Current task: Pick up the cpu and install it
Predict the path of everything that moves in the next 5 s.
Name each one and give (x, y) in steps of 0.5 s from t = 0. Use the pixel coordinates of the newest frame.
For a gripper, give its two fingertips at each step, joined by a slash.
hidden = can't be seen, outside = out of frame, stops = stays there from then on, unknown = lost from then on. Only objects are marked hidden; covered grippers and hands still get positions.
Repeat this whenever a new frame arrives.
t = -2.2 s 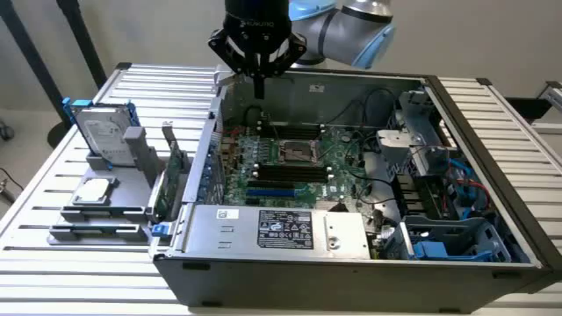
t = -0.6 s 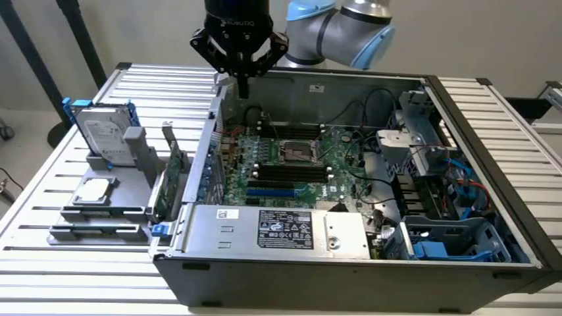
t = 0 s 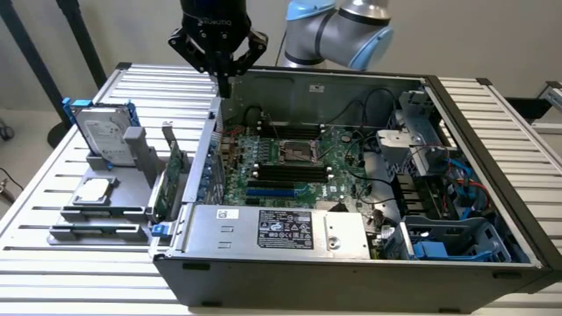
gripper: (227, 94)/(227, 94) (212, 94)/(211, 94) (197, 94)/(196, 94) (182, 95)/(181, 95) (167, 95)/(167, 95) (152, 96)/(152, 96) (137, 97)/(137, 97) (122, 98)/(122, 98) (107, 100)/(107, 100) (92, 102)/(92, 102) (78, 104)/(77, 104)

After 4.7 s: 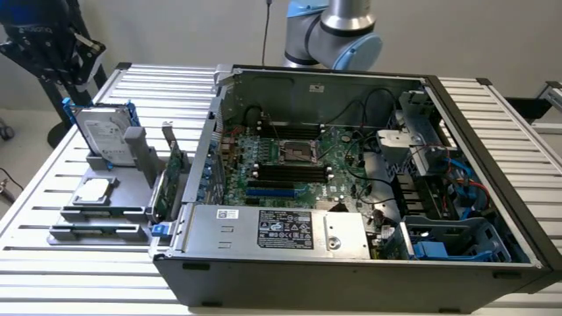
gripper: (86, 103)/(86, 103) (72, 105)/(71, 105) (64, 106)/(63, 106) (64, 106)/(63, 106) (64, 106)/(63, 106) (64, 106)/(63, 106) (69, 106)/(58, 106) (76, 111)/(51, 109) (78, 119)/(47, 117) (79, 126)/(47, 124) (82, 129)/(49, 129)

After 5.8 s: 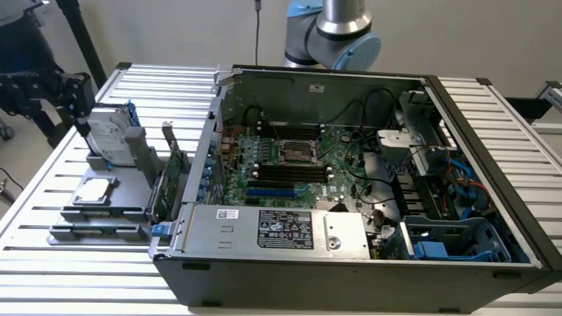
gripper: (87, 133)/(56, 133) (89, 138)/(58, 137) (91, 142)/(61, 141) (92, 145)/(61, 144) (93, 149)/(63, 148) (96, 153)/(66, 152) (97, 157)/(68, 157) (99, 161)/(70, 161) (100, 165)/(72, 165) (102, 170)/(74, 169) (103, 174)/(75, 174)

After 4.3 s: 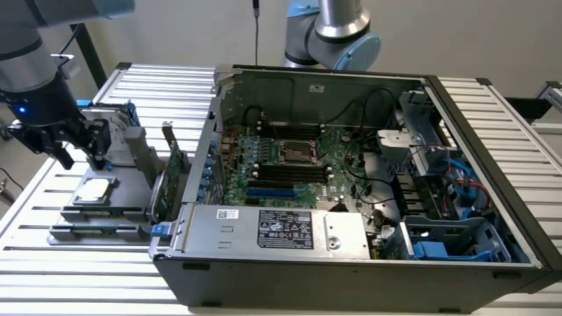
gripper: (101, 168)/(73, 167) (103, 172)/(75, 172) (104, 177)/(76, 177) (105, 181)/(77, 181) (107, 185)/(79, 184) (107, 186)/(80, 186) stops

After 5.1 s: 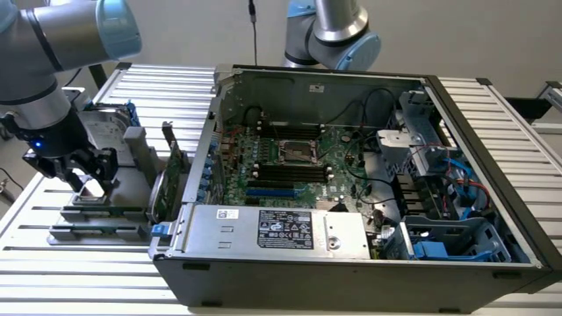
silver square CPU: (94, 190) (94, 190) (94, 190) (94, 190) (94, 190) (94, 189) (93, 187) (90, 183) (86, 176) (81, 168) (77, 159)
gripper: (108, 190)/(81, 190) (109, 191)/(82, 190) (109, 191)/(83, 190) (109, 191)/(83, 191) (108, 191)/(85, 191) (108, 191)/(85, 190) (108, 189)/(84, 188) (105, 185)/(81, 184) (101, 178)/(77, 177) (97, 170)/(71, 169) (93, 162)/(66, 160)

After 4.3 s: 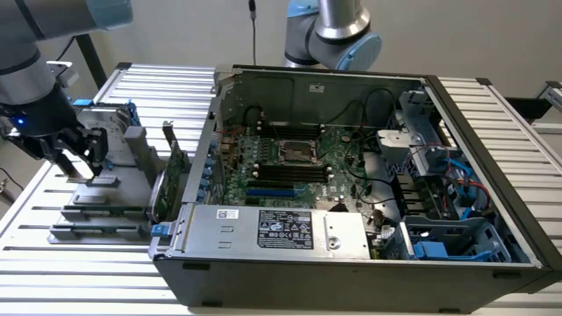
silver square CPU: (83, 172) (79, 163) (75, 154) (72, 145) (72, 135) (76, 126) (85, 117) (97, 113) (112, 112) (126, 110) (143, 109)
gripper: (99, 174)/(73, 172) (94, 165)/(68, 164) (91, 156)/(64, 155) (89, 147)/(61, 145) (91, 136)/(62, 135) (96, 126)/(66, 124) (104, 117)/(73, 115) (118, 113)/(86, 112) (132, 111)/(101, 110) (147, 110)/(115, 108) (162, 108)/(130, 106)

